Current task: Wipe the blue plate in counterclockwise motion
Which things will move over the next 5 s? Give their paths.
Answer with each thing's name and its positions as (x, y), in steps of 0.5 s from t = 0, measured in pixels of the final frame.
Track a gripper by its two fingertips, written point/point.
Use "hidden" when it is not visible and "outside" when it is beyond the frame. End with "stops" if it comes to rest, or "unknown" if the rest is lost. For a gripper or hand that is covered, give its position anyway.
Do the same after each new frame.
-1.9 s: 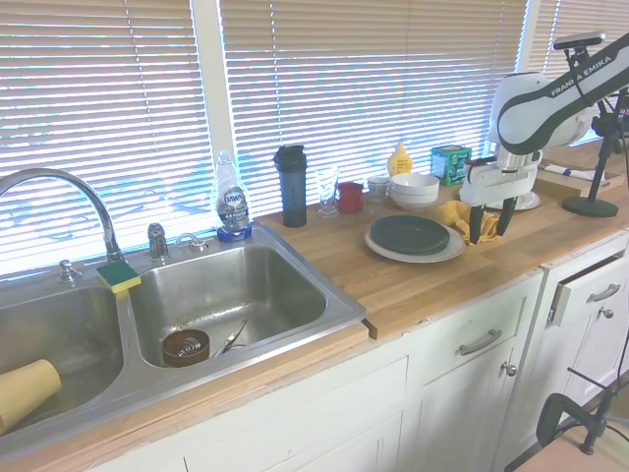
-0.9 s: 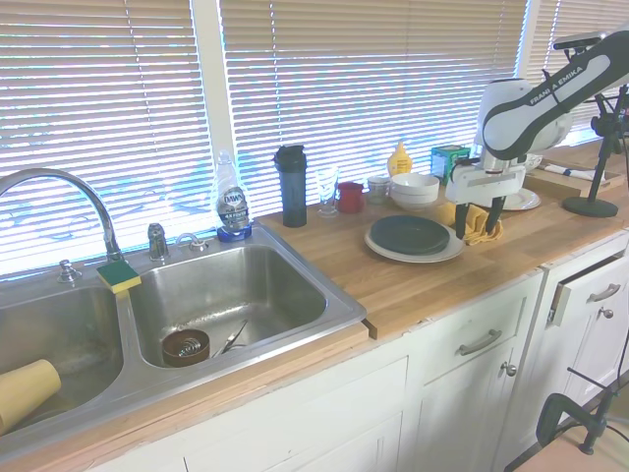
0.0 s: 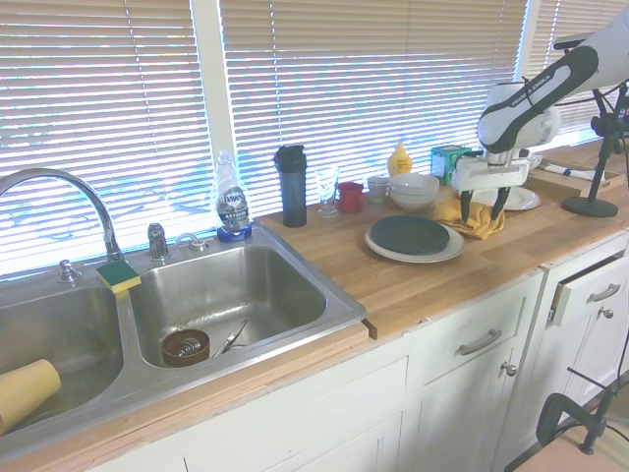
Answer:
yellow cloth: (470, 218) (470, 218) (470, 217) (463, 219) (458, 219) (457, 218) (453, 217) (455, 219) (460, 220) (463, 191) (463, 162)
gripper: (491, 222)/(464, 225) (506, 200)/(479, 201) (502, 220)/(476, 220) (497, 231)/(471, 228) (481, 232)/(455, 228) (479, 233)/(454, 228) (468, 233)/(452, 232) (464, 234)/(459, 234) (471, 233)/(471, 233) (486, 198)/(486, 198) (481, 163)/(481, 163)

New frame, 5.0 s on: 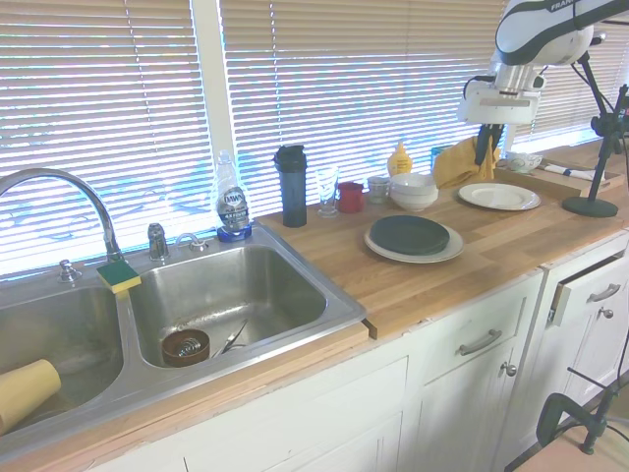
yellow cloth: (466, 162) (439, 157) (416, 179) (408, 208) (405, 218) (400, 221) (394, 224) (407, 229) (420, 234) (420, 230) (413, 228)
gripper: (482, 166)/(482, 166) (459, 151)/(459, 151) (437, 178)/(437, 178) (426, 208)/(426, 208) (431, 220)/(431, 220) (428, 231)/(428, 231) (408, 228)/(408, 228) (417, 235)/(417, 235) (442, 242)/(442, 242) (449, 241)/(449, 241) (436, 235)/(436, 235)

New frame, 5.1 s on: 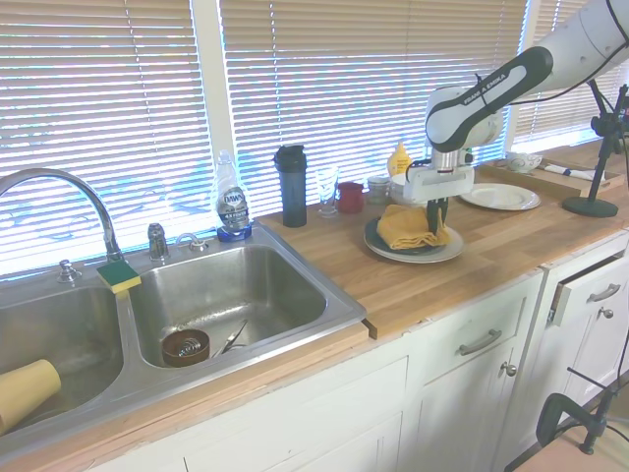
yellow cloth: (412, 227) (400, 227) (387, 227) (401, 237) (420, 234) (416, 228) (401, 227) (386, 226) (400, 231) (420, 237) (419, 232)
gripper: (433, 233)/(433, 233) (412, 230)/(412, 230) (404, 234)/(404, 234) (423, 245)/(423, 245) (442, 243)/(442, 243) (440, 239)/(440, 239) (419, 229)/(419, 229) (401, 229)/(401, 229) (417, 235)/(417, 235) (443, 242)/(443, 242) (455, 240)/(455, 240)

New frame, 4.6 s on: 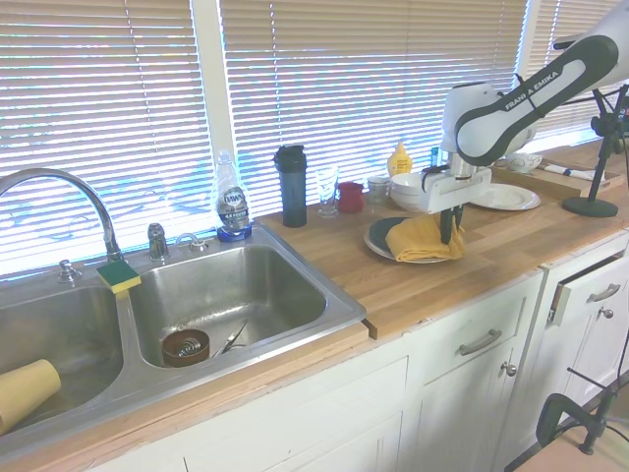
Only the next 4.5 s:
yellow cloth: (425, 238) (417, 231) (410, 223) (402, 215) (392, 203) (400, 210) (398, 241) (396, 258) (395, 275) (393, 288)
gripper: (447, 242)/(447, 242) (451, 238)/(451, 238) (426, 228)/(426, 228) (422, 211)/(422, 211) (414, 200)/(414, 200) (426, 207)/(426, 207) (426, 233)/(426, 233) (424, 261)/(424, 261) (422, 285)/(422, 285) (419, 284)/(419, 284)

